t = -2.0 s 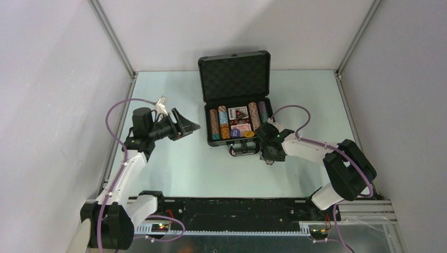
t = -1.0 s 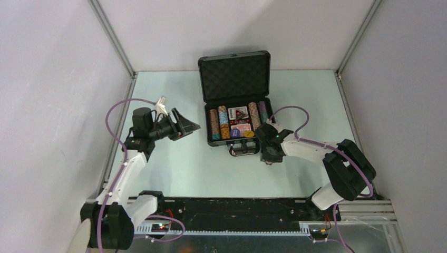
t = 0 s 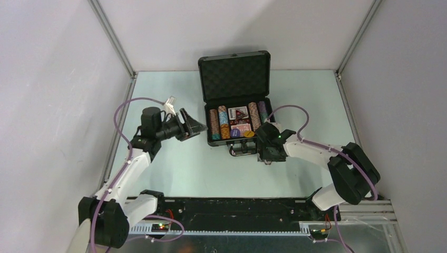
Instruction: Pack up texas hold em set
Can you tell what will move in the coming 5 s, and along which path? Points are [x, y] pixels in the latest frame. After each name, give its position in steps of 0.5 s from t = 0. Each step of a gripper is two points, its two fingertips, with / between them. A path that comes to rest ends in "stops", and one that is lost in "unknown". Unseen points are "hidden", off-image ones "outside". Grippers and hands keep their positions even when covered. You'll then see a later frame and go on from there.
robot's left gripper: [200, 132]/[207, 127] [200, 131]/[207, 127] [200, 131]/[207, 127] [207, 132]/[213, 127] [210, 131]/[216, 127] stops
robot's right gripper: [262, 160]/[275, 160] [263, 161]/[272, 161] [264, 161]/[271, 161] [264, 159]/[270, 158] [260, 160]/[273, 159] [261, 161]/[271, 160] [261, 161]/[269, 160] [262, 160]/[269, 159] [260, 159]/[271, 157] [258, 161]/[270, 160] [259, 161]/[266, 160]

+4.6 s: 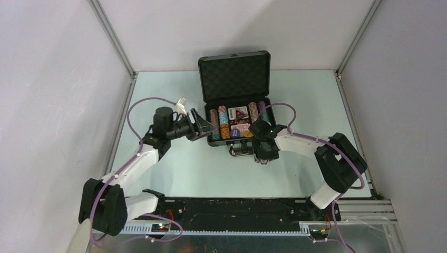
robot's right gripper: [258, 161]/[269, 160] [259, 161]/[266, 160] [259, 159]/[267, 158] [256, 151]/[265, 149] [256, 159]/[269, 157] [258, 161]/[268, 159] [259, 161]/[266, 159] [259, 149]/[267, 148] [255, 139]/[268, 138] [257, 157]/[270, 155] [257, 159]/[267, 157]

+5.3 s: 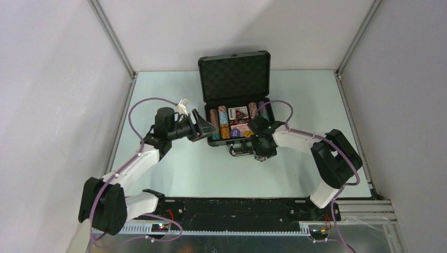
robot's right gripper: [258, 158]/[267, 157] [259, 158]/[266, 157] [259, 150]/[267, 149] [254, 155]/[267, 153] [256, 157]/[266, 155] [256, 157]/[267, 155] [256, 158]/[265, 157] [258, 159]/[265, 158] [260, 139]/[268, 139] [256, 130]/[266, 129] [258, 160]/[272, 158]

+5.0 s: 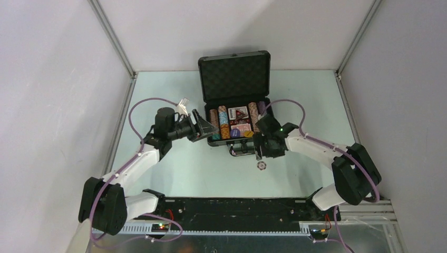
robot's left gripper: [211, 133]/[218, 129] [212, 136]/[219, 131] [213, 136]/[219, 131] [214, 138]/[221, 134] [215, 139]/[222, 134] [217, 143]/[224, 139] [218, 146]/[226, 142] stops
robot's right gripper: [258, 158]/[272, 156] [255, 167]/[268, 165] [259, 166]/[267, 165] [259, 166]/[266, 164] [256, 150]/[265, 148] [256, 163]/[271, 161] [256, 164]/[267, 162] [256, 165]/[264, 164] [256, 165]/[263, 164] [255, 163]/[267, 161] [258, 166]/[265, 165]

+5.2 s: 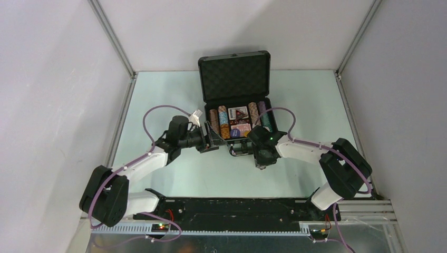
black and white poker chip: [262, 166] [260, 165] [253, 164] [247, 163] stops
robot's right gripper: [258, 166]/[265, 165] [259, 166]/[265, 165] [263, 162]/[263, 162] [253, 163]/[263, 161] [240, 166]/[255, 163] [240, 165]/[252, 162] [240, 165]/[251, 162] [241, 165]/[249, 163] [245, 164]/[253, 161] [245, 157]/[258, 155] [241, 165]/[254, 162]

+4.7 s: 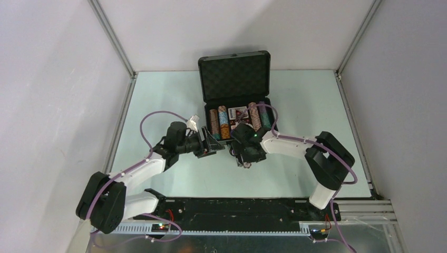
black and white poker chip: [247, 164] [248, 164] [247, 164] hidden hidden [282, 148] [282, 148] [280, 151] [274, 165] [268, 184] [264, 198]
robot's left gripper: [216, 151]/[224, 147] [216, 151]/[224, 147] [216, 151]/[224, 147] [216, 151]/[224, 147] [216, 151]/[224, 147] [221, 154]/[229, 151] [229, 162]/[238, 160] [228, 161]/[238, 159] [228, 161]/[238, 159] [226, 157]/[235, 156] [224, 158]/[233, 156]
robot's right gripper: [241, 164]/[256, 161] [244, 165]/[253, 162] [244, 165]/[251, 163] [247, 163]/[253, 161] [254, 150]/[262, 149] [283, 145]/[288, 146] [288, 144]/[290, 144] [280, 145]/[284, 146] [273, 159]/[278, 159] [264, 183]/[268, 182] [260, 194]/[267, 193]

